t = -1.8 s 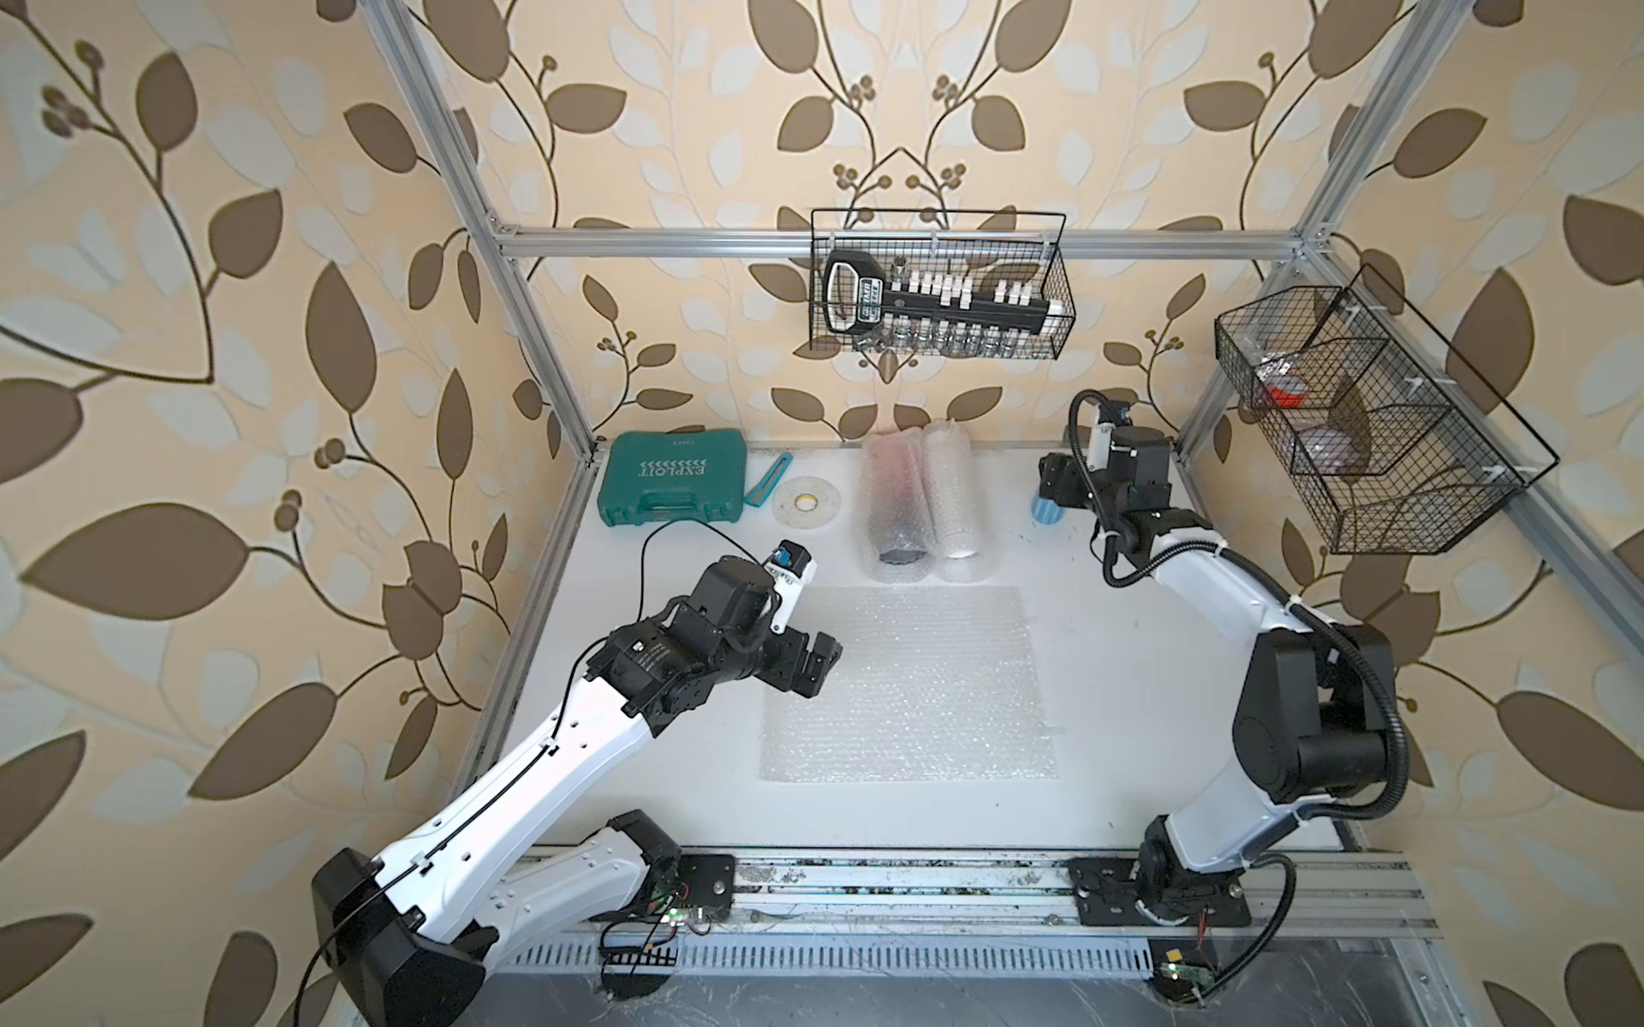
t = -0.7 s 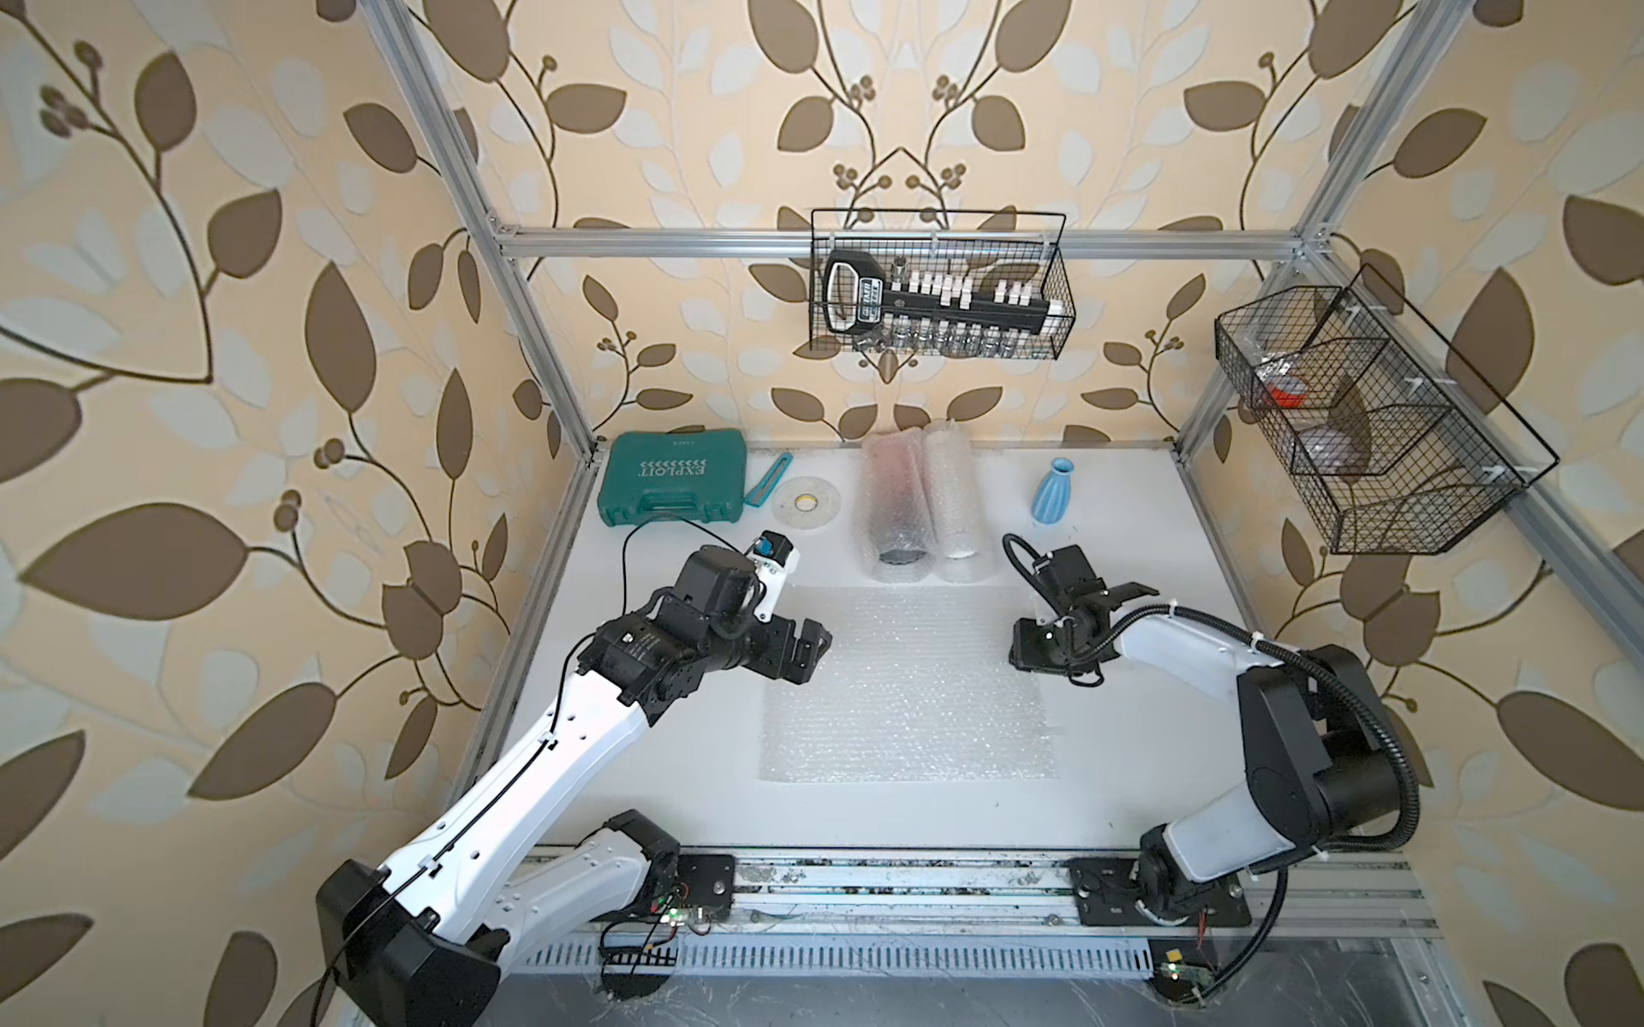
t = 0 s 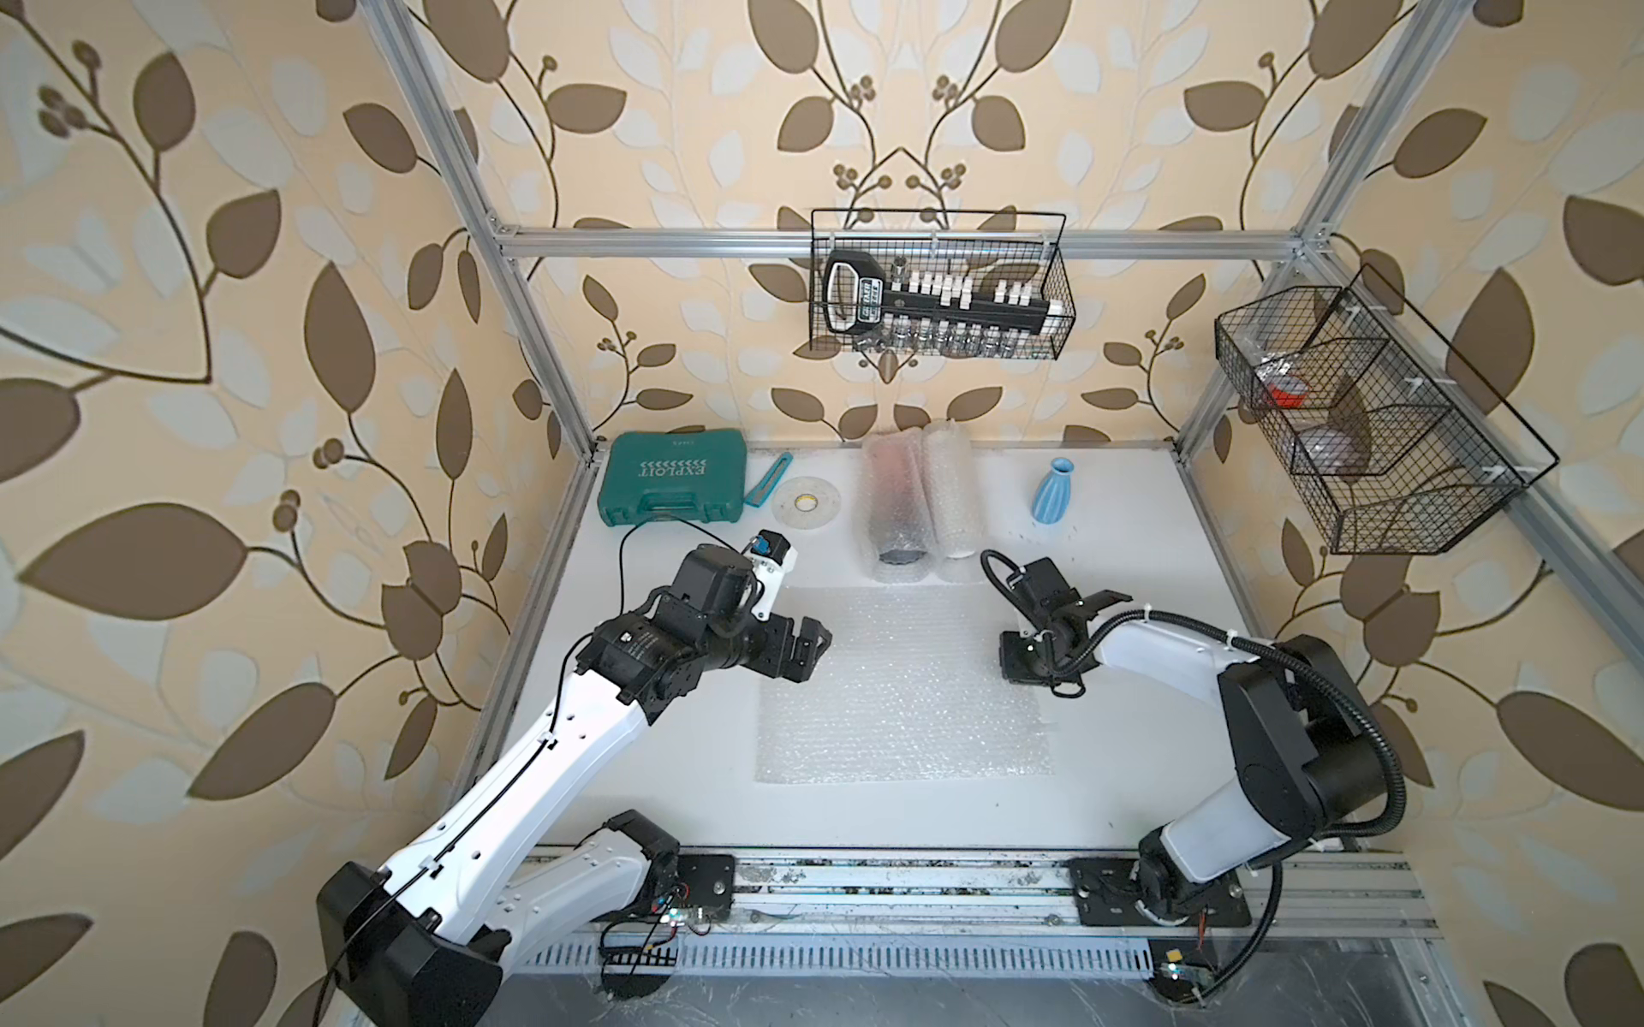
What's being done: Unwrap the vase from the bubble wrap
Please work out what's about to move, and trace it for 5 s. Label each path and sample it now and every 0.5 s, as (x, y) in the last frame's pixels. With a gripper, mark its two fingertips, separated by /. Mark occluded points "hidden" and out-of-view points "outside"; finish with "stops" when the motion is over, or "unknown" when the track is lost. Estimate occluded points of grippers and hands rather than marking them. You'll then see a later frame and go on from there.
flat bubble wrap sheet: (896, 683) (915, 680) (995, 675) (1075, 671) (1122, 670) stops
robot's left gripper: (764, 618)/(827, 639) (764, 618)/(827, 639) (768, 622)/(830, 642) (773, 626)/(833, 647) (771, 623)/(832, 644) (796, 562)/(857, 564) (826, 524)/(878, 510) (851, 501)/(898, 484) (863, 521)/(907, 498) stops
robot's right gripper: (1008, 674)/(1022, 675) (1028, 672)/(1029, 672) (1094, 651)/(1096, 651) (1193, 646)/(1195, 646) (1242, 636)/(1258, 634) (1159, 600)/(1196, 607) (1082, 583)/(1115, 594) (1055, 586)/(1086, 596) (1044, 589)/(1075, 599) (1031, 600)/(1061, 608) (1026, 602)/(1056, 610)

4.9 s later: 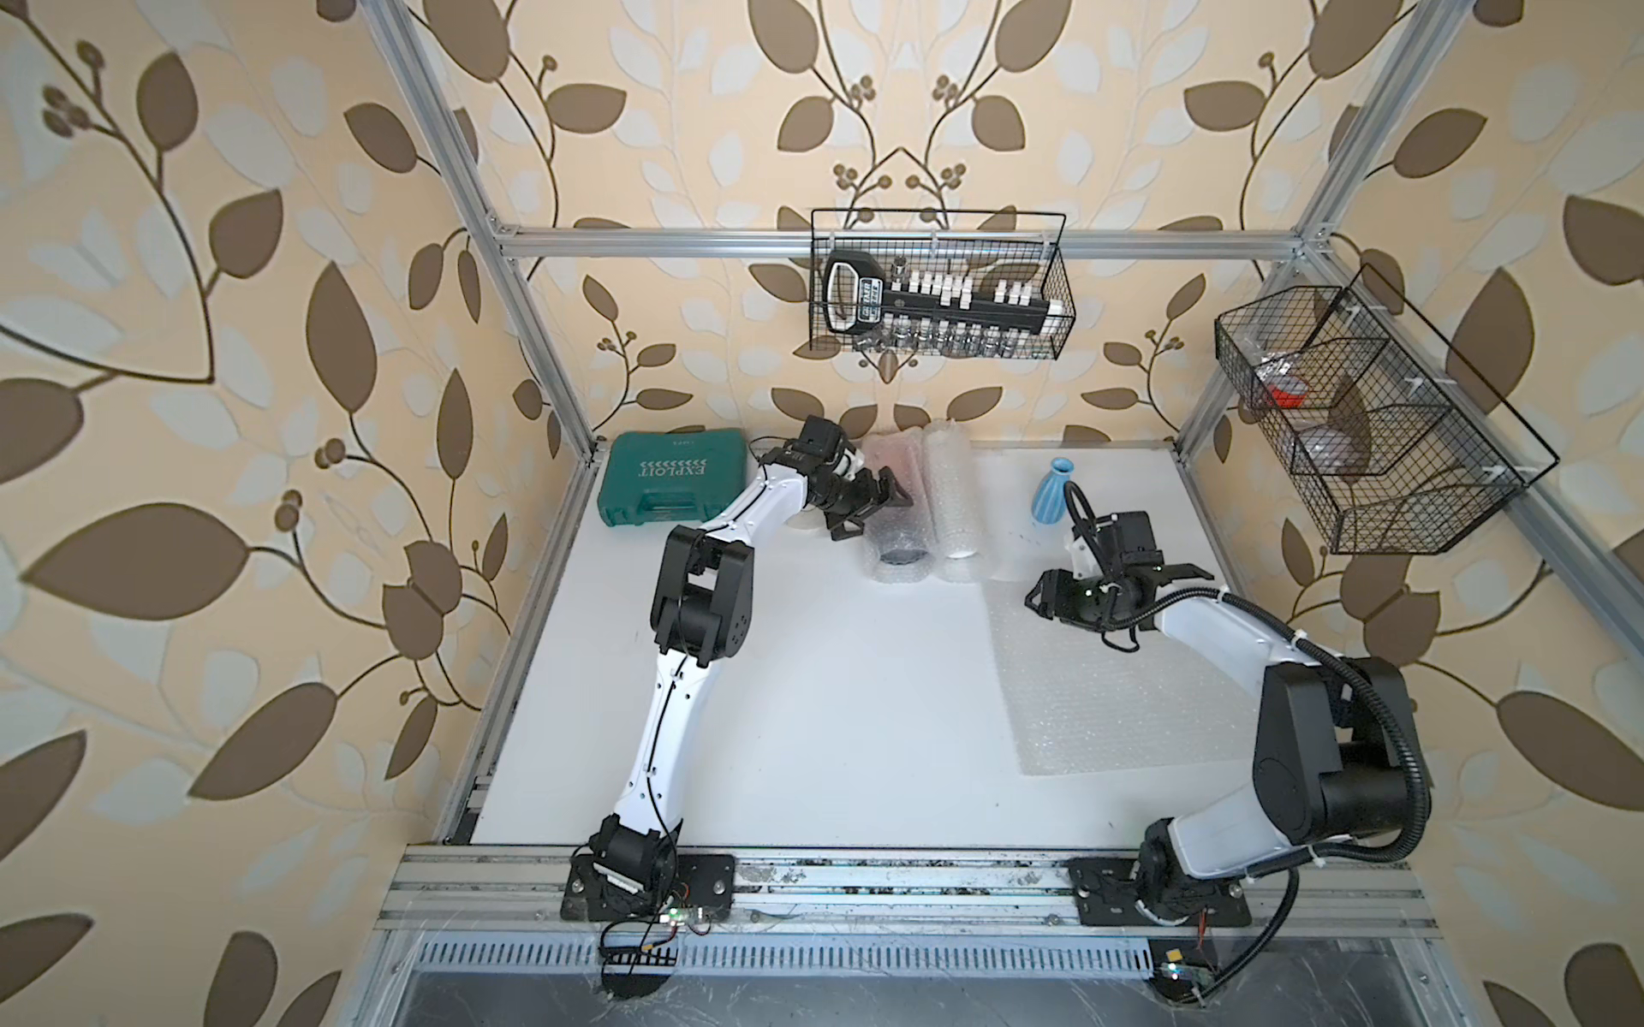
red and grey glass vase: (896, 506) (896, 508) (895, 525) (892, 541) (889, 552) (885, 572) (880, 601) (877, 608) (887, 606) stops
bubble wrap vase wrapping: (896, 506) (896, 508) (895, 525) (892, 541) (889, 552) (885, 573) (880, 603) (877, 611) (887, 608) stops
robot's left gripper: (872, 529)/(912, 503) (875, 530)/(914, 502) (872, 546)/(906, 520) (864, 567)/(900, 542) (860, 574)/(897, 550) (851, 601)/(887, 578) (834, 645)/(874, 621) (836, 647)/(875, 623) (810, 635)/(852, 611) (825, 626)/(862, 597) (859, 628)/(889, 602)
robot's right gripper: (1026, 601)/(1056, 609) (1022, 605)/(1052, 613) (996, 609)/(1025, 616) (935, 564)/(960, 570) (906, 552)/(930, 559) (893, 586)/(916, 590) (889, 622)/(914, 624) (883, 603)/(909, 606) (899, 608)/(926, 611) (918, 609)/(947, 611) (920, 611)/(948, 613)

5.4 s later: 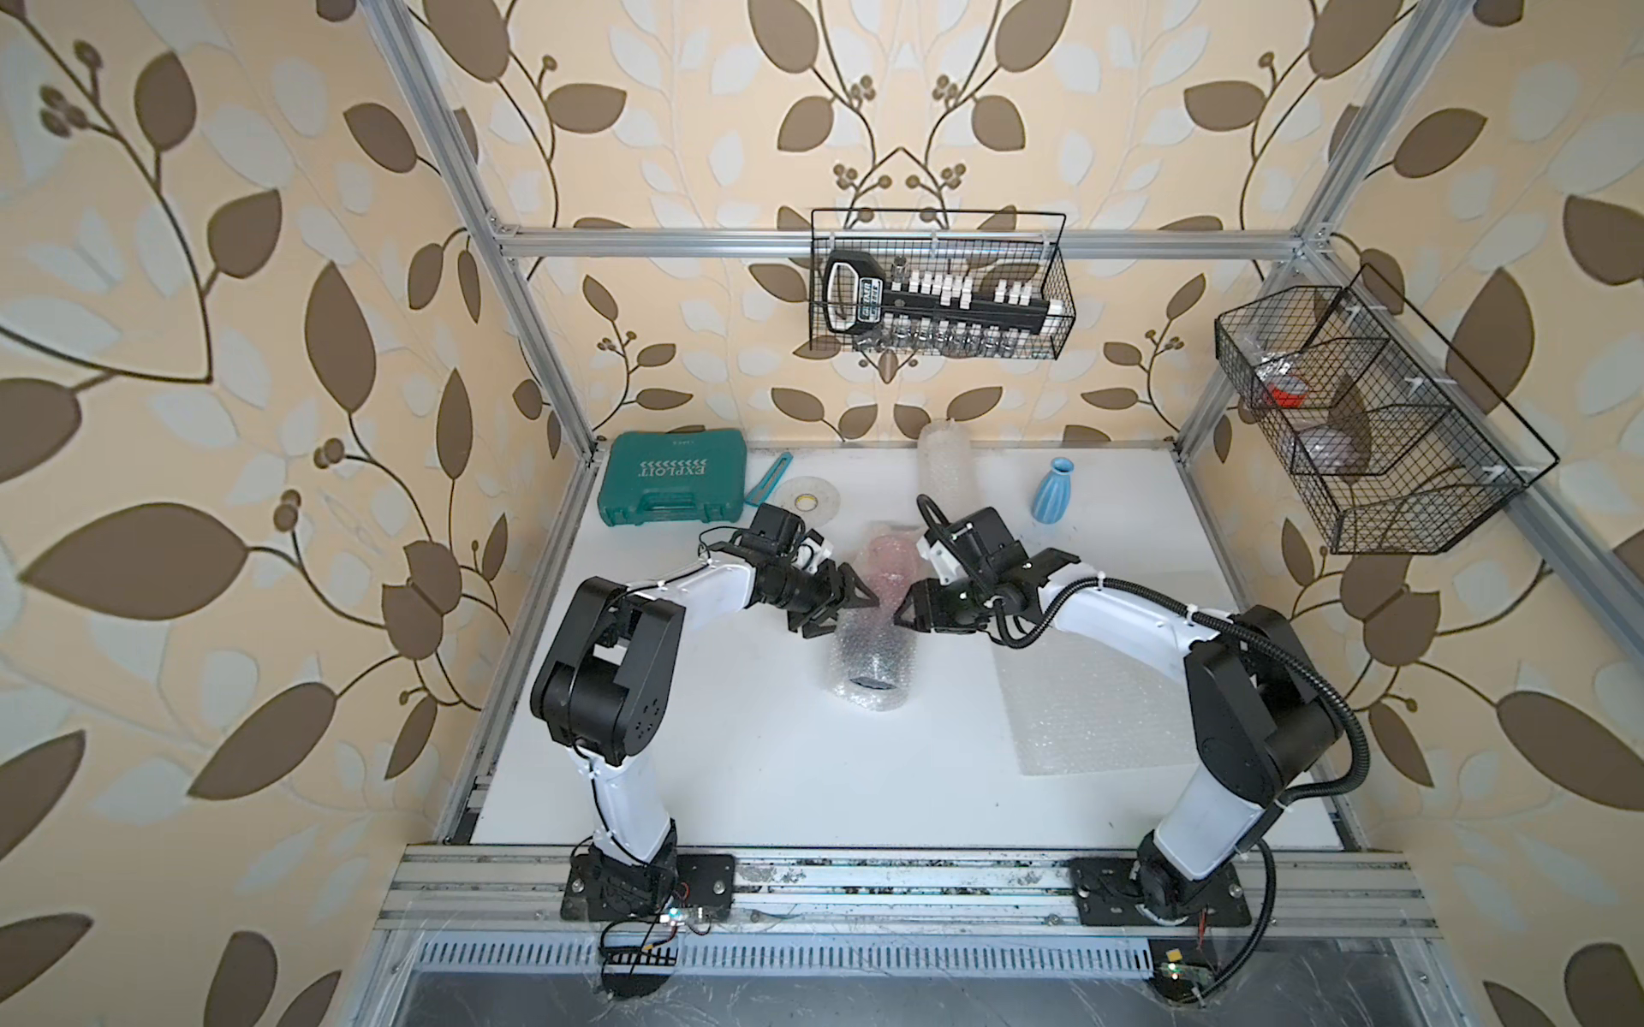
red and grey glass vase: (881, 616) (850, 634) (873, 642) (885, 644) (890, 644) (904, 647) (909, 648) (912, 651) stops
bubble wrap vase wrapping: (881, 619) (850, 634) (873, 640) (885, 642) (890, 644) (904, 644) (909, 646) (912, 649) stops
robot's left gripper: (852, 625)/(880, 603) (827, 634)/(857, 616) (856, 645)/(887, 629) (878, 652)/(909, 639) (889, 660)/(918, 648) (873, 636)/(911, 624) (860, 643)/(905, 627) (875, 647)/(917, 630) (890, 654)/(925, 640) stops
robot's right gripper: (894, 621)/(920, 622) (872, 645)/(897, 646) (912, 662)/(942, 661) (935, 630)/(962, 635) (896, 628)/(922, 633) (928, 641)/(948, 643) (945, 645)/(966, 646) (945, 642)/(967, 643) (930, 647)/(955, 647) (930, 666)/(955, 667) (938, 668)/(948, 669)

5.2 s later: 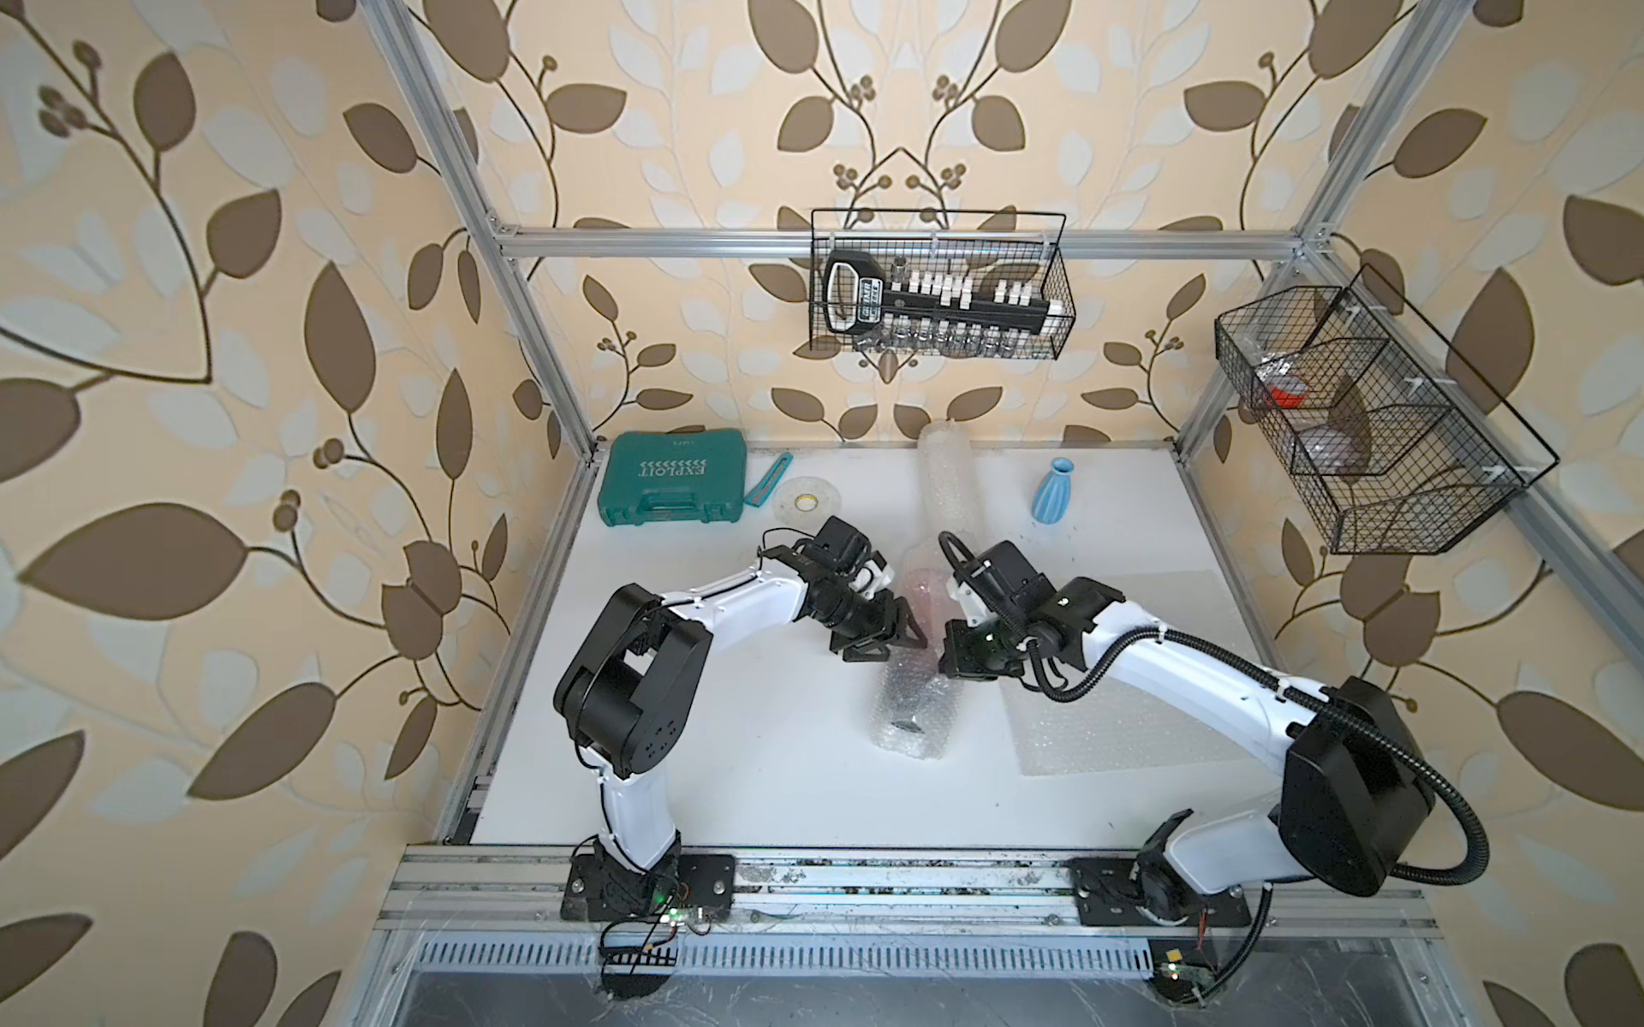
robot's left gripper: (893, 658)/(926, 646) (888, 658)/(921, 648) (887, 658)/(920, 649) (888, 659)/(921, 650) (893, 669)/(926, 660) (895, 671)/(927, 663) (895, 671)/(926, 663) (894, 671)/(926, 663) (892, 670)/(923, 664) (890, 677)/(922, 672) (867, 698)/(901, 694)
robot's right gripper: (940, 668)/(942, 668) (936, 669)/(937, 669) (946, 668)/(948, 668) (950, 669)/(951, 670) (929, 669)/(950, 667) (931, 693)/(959, 689) (934, 690)/(953, 688) (942, 692)/(944, 691) (947, 694)/(948, 693) (979, 677)/(980, 677) (978, 677)/(980, 677)

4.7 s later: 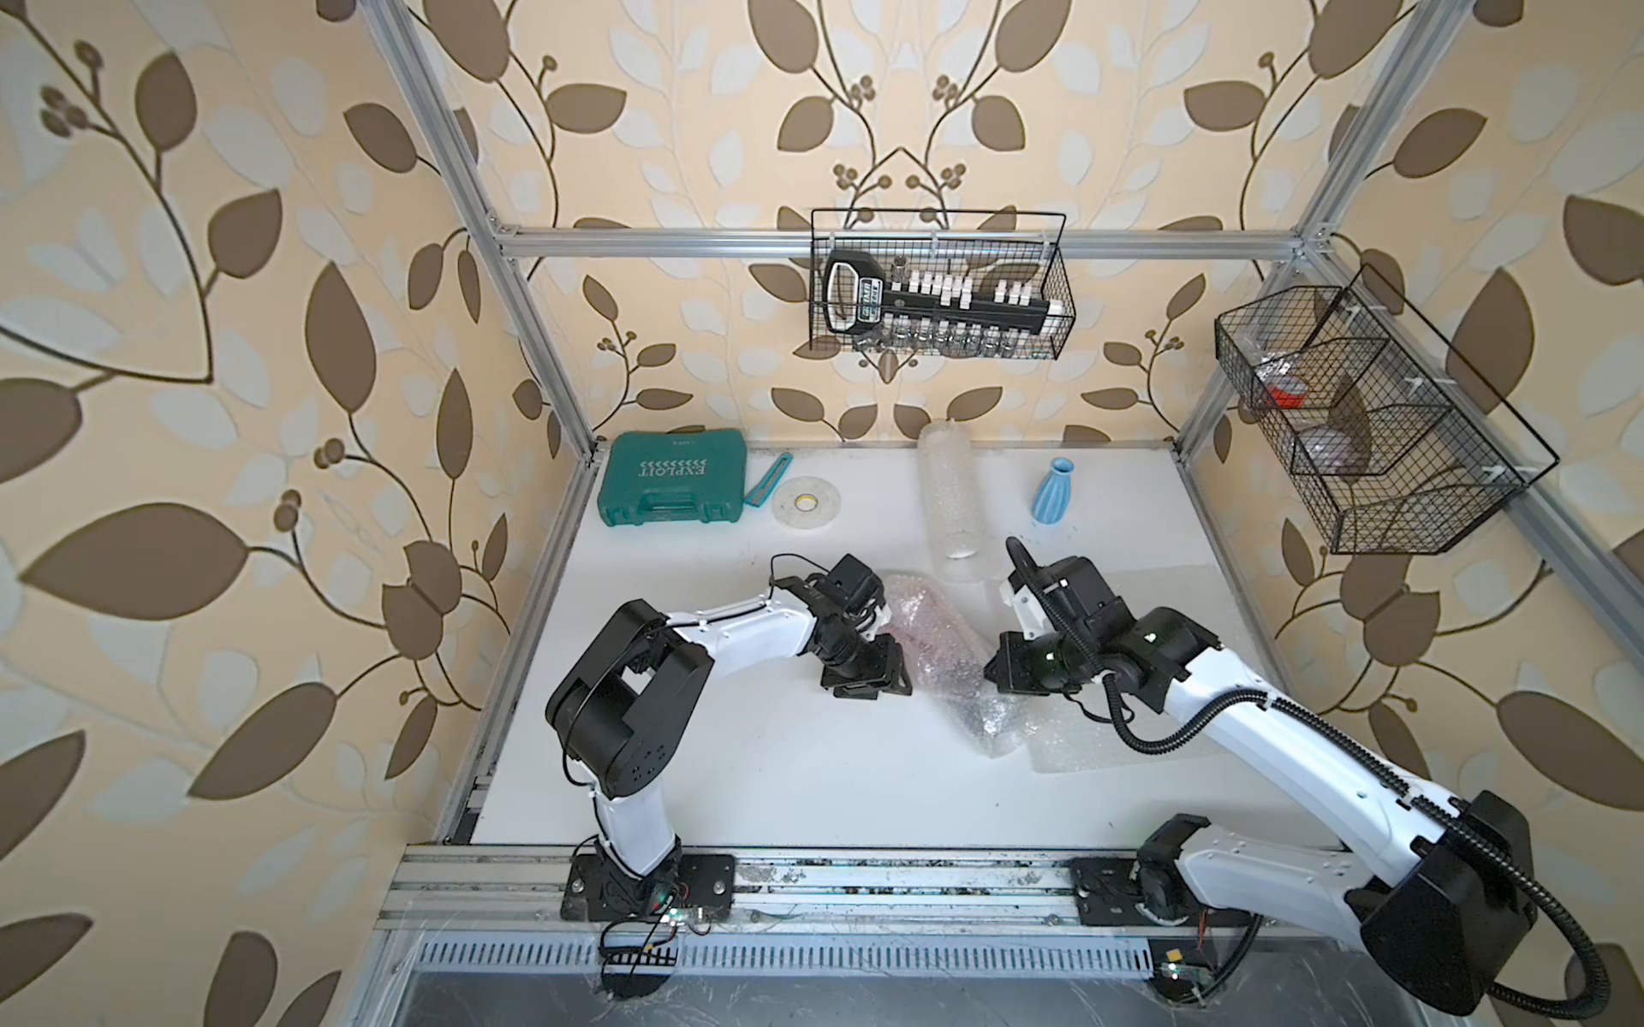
red and grey glass vase: (950, 665) (927, 662) (903, 660) (915, 663) (931, 666) (946, 668) stops
bubble wrap vase wrapping: (953, 662) (928, 659) (903, 655) (915, 658) (931, 661) (946, 663) (948, 664) stops
robot's left gripper: (876, 694)/(908, 690) (864, 684)/(899, 679) (826, 659)/(869, 649) (854, 672)/(896, 657) (885, 662)/(929, 645) (911, 668)/(961, 658) stops
robot's right gripper: (986, 673)/(987, 673) (961, 678)/(962, 678) (905, 662)/(906, 662) (921, 673)/(922, 674) (949, 676)/(951, 676) (987, 678)/(988, 678) (971, 673)/(991, 674) (970, 677)/(982, 677) (975, 685)/(979, 684) (999, 696)/(1000, 695) (1022, 707)/(1024, 707)

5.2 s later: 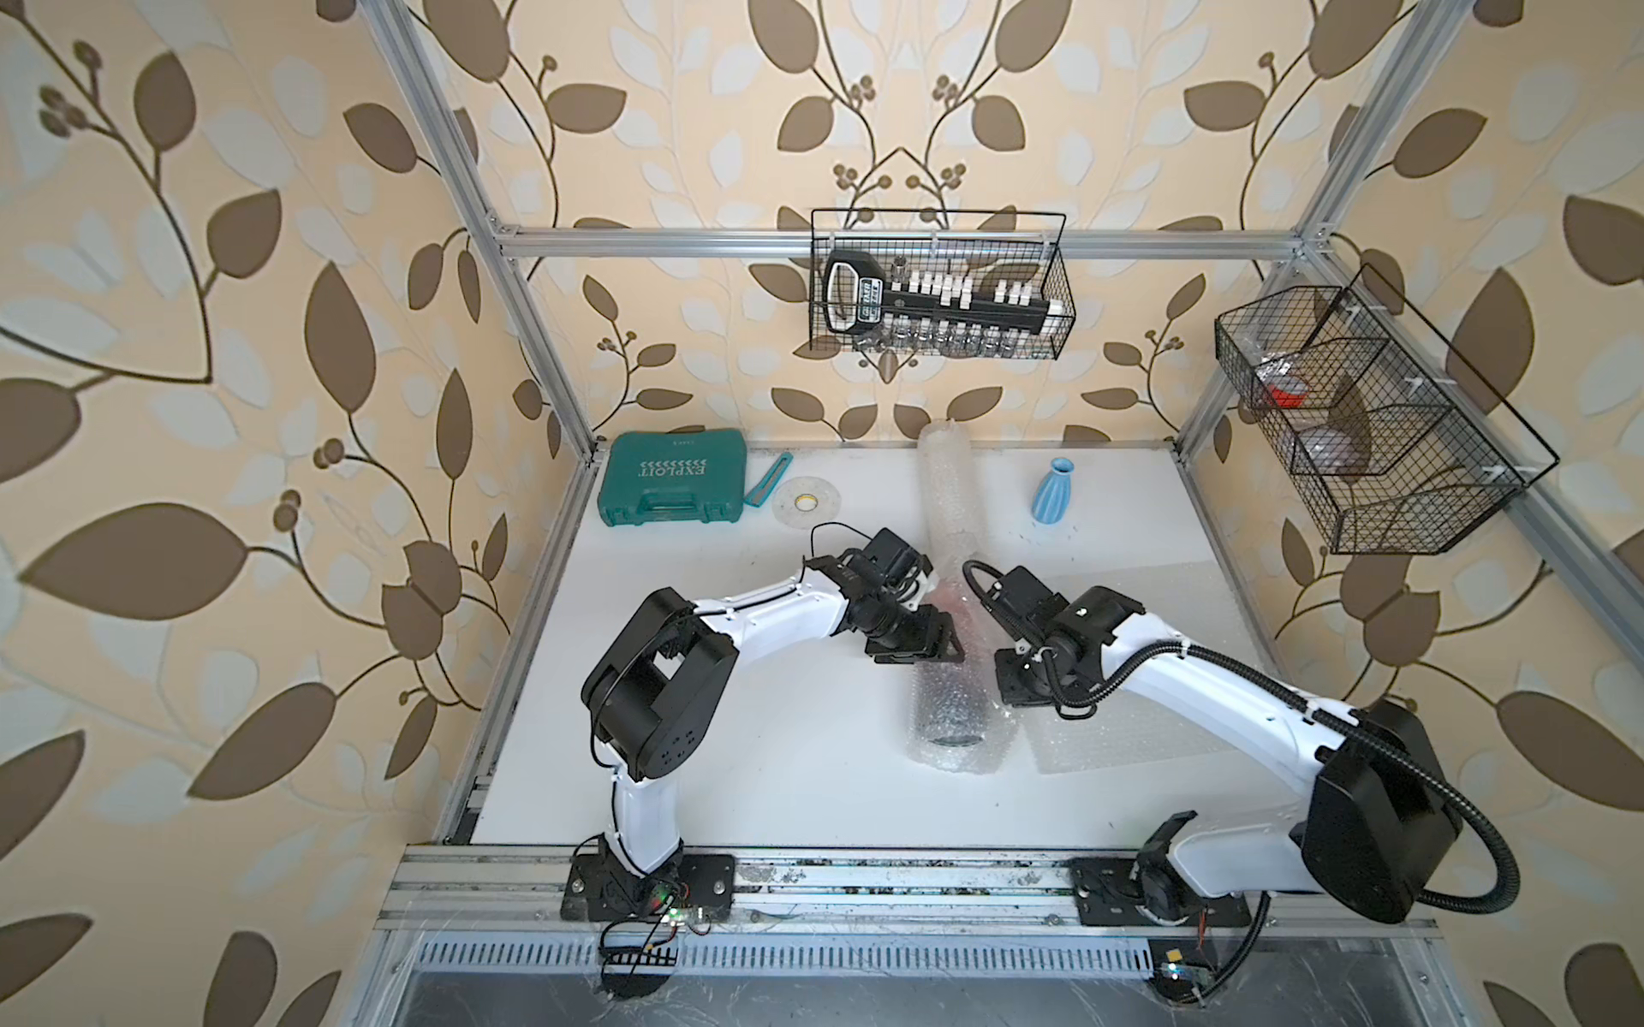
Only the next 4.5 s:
red and grey glass vase: (953, 668) (950, 668) (950, 668) (950, 668) (951, 667) (952, 664) (939, 662) (917, 661) (894, 660) (866, 660)
robot's left gripper: (920, 661)/(959, 659) (910, 662)/(950, 661) (910, 662)/(949, 661) (911, 662)/(950, 661) (917, 664)/(951, 662) (918, 663)/(949, 661) (917, 663)/(949, 661) (899, 666)/(938, 663) (844, 666)/(897, 658) (822, 668)/(881, 659)
robot's right gripper: (1013, 694)/(1032, 693) (975, 644)/(1003, 639) (960, 611)/(985, 603) (968, 600)/(983, 593) (990, 585)/(991, 585) (998, 585)/(1010, 582) (995, 624)/(1019, 625) (1003, 637)/(1005, 637) (970, 582)/(971, 582) (965, 579)/(966, 578)

